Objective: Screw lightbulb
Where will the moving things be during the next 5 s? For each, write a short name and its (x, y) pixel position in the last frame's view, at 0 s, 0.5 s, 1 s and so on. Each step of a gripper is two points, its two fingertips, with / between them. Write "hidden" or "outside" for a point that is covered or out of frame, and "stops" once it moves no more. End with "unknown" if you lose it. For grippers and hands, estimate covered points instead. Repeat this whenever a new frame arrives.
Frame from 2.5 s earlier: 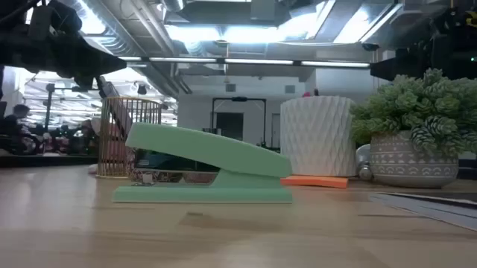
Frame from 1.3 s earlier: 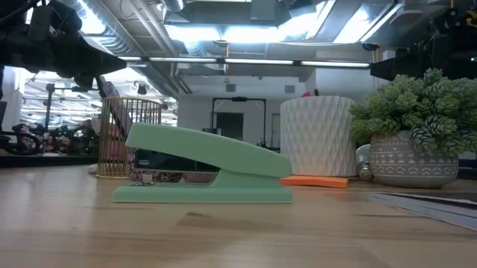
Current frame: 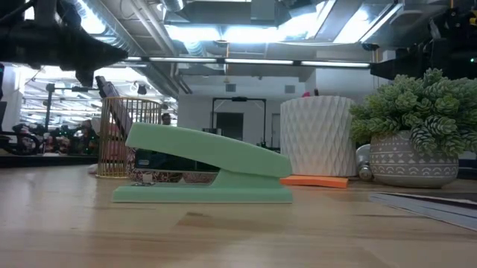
white textured pen cup: (318, 137) (318, 137) (318, 137) (318, 137) (318, 137) (318, 137) (319, 137) (319, 137) (315, 138) (293, 137) (266, 133)
white lightbulb: (370, 162) (370, 162) (370, 162) (370, 162) (370, 162) (370, 162) (370, 162) (370, 162) (368, 162) (360, 162) (353, 162)
robot's left gripper: (127, 51)/(127, 51) (136, 6)/(136, 6) (199, 16)/(199, 16) (226, 13)/(226, 13) (272, 18)/(272, 18) (285, 45)/(285, 44) (292, 75)/(291, 79) (298, 101)/(294, 107) (293, 107)/(290, 110) (284, 113)/(284, 113) (267, 104)/(267, 105)
robot's right gripper: (372, 69)/(372, 72) (373, 65)/(371, 69) (374, 64)/(371, 68) (380, 59)/(371, 64) (384, 55)/(372, 61) stops

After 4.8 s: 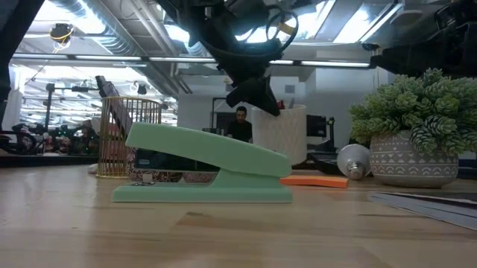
white textured pen cup: (279, 136) (242, 134) (228, 142) (226, 144) stops
green plant in patterned pot: (415, 130) (415, 130) (415, 130) (415, 130) (415, 130) (415, 130) (415, 130) (415, 130) (414, 130) (410, 132) (407, 134)
robot's left gripper: (276, 110)/(276, 110) (245, 110)/(245, 110) (231, 119)/(231, 119) (228, 117)/(228, 119) (234, 71)/(234, 74) (224, 23)/(227, 19) (198, 50)/(199, 46) (183, 76)/(183, 74) (188, 79)/(187, 78) stops
robot's right gripper: (384, 55)/(372, 61) (384, 59)/(372, 65) (385, 61)/(372, 66) (385, 61)/(372, 66) (396, 9)/(380, 27) outside/(387, 15) outside/(379, 22) (396, 19)/(375, 51) (415, 89)/(396, 107) (418, 116)/(416, 117) (417, 121)/(416, 121)

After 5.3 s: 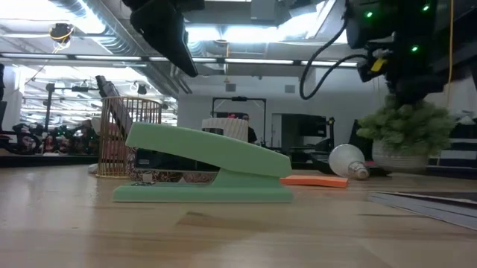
green plant in patterned pot: (405, 136) (388, 139) (376, 144) (370, 145) (369, 145) (367, 145) stops
white lightbulb: (348, 162) (342, 162) (351, 162) (364, 162) (364, 162) (359, 162) (354, 162) (355, 162) (360, 162) (356, 162) (350, 162)
robot's left gripper: (196, 75)/(194, 74) (196, 74)/(194, 74) (196, 74)/(194, 74) (196, 74)/(194, 74) (196, 74)/(194, 74) (209, 65)/(210, 62) (265, 62)/(271, 54) (313, 92)/(322, 80) (312, 91)/(320, 81) (240, 99)/(243, 94) (186, 113)/(183, 110)
robot's right gripper: (401, 119)/(400, 118) (384, 124)/(384, 124) (373, 131)/(373, 130) (365, 135)/(368, 133) (364, 137)/(370, 132) (351, 115)/(358, 111) (342, 107)/(350, 107) (366, 104)/(374, 110) (387, 92)/(396, 101) (378, 90)/(390, 96) (349, 90)/(373, 100)

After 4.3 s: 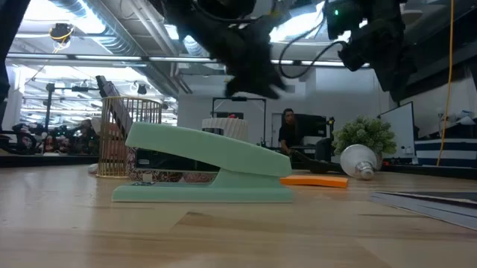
white lightbulb: (359, 162) (352, 162) (352, 162) (359, 162) (361, 162) (362, 161) (360, 159) (351, 140) (335, 99) (318, 59) (323, 23)
robot's left gripper: (275, 97)/(281, 89) (195, 106)/(194, 103) (186, 114)/(183, 111) (204, 109)/(200, 107) (207, 108)/(202, 106) (207, 108)/(202, 106) (207, 108)/(202, 106) (203, 110)/(200, 112) (189, 110)/(185, 113) (173, 85)/(172, 87) (151, 66)/(154, 65)
robot's right gripper: (387, 90)/(397, 98) (357, 81)/(377, 87) (349, 131)/(376, 139) (349, 161)/(377, 169) (347, 171)/(374, 178) (347, 171)/(374, 176) (350, 172)/(371, 175) (343, 160)/(362, 163) (312, 130)/(329, 132) (292, 86)/(306, 85) (316, 11)/(326, 14)

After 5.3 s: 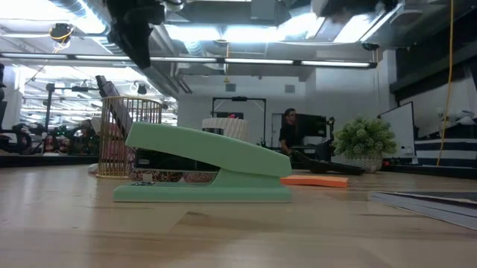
white lightbulb: (335, 3) (295, 54) (250, 67) (222, 76) (217, 81) (214, 87) (213, 96) (213, 106) stops
robot's left gripper: (145, 68)/(148, 67) (154, 59)/(159, 56) (188, 77)/(193, 71) (191, 81)/(197, 74) (196, 73)/(202, 65) (195, 76)/(201, 69) (193, 79)/(198, 73) (201, 65)/(206, 58) (201, 66)/(206, 59) (201, 66)/(206, 58) (215, 72)/(220, 66)
robot's right gripper: (322, 18)/(332, 23) (280, 57)/(283, 69) (226, 61)/(227, 73) (214, 87)/(216, 94) (211, 89)/(213, 95) (203, 101)/(207, 107) (205, 108)/(209, 113) (203, 119)/(207, 122) (204, 120)/(208, 122) (205, 124)/(210, 127) (205, 125)/(210, 127)

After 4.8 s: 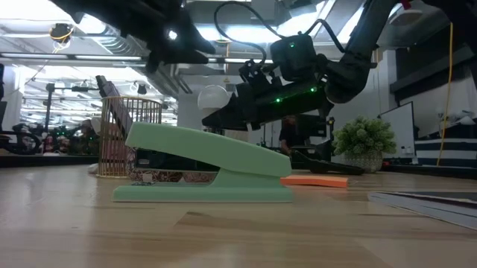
robot's left gripper: (209, 60)/(214, 52) (213, 81)/(220, 75) (211, 86)/(217, 81) (211, 87)/(217, 82) (216, 96)/(222, 92) (215, 97)/(222, 93) stops
robot's right gripper: (205, 125)/(210, 127) (205, 125)/(210, 127) (205, 125)/(210, 127) (205, 126)/(210, 128) (206, 127)/(211, 129) (206, 128)/(211, 130) (206, 129)/(211, 130) (205, 127)/(213, 130) (204, 127)/(212, 130) (209, 129)/(215, 134) (223, 117)/(228, 123)

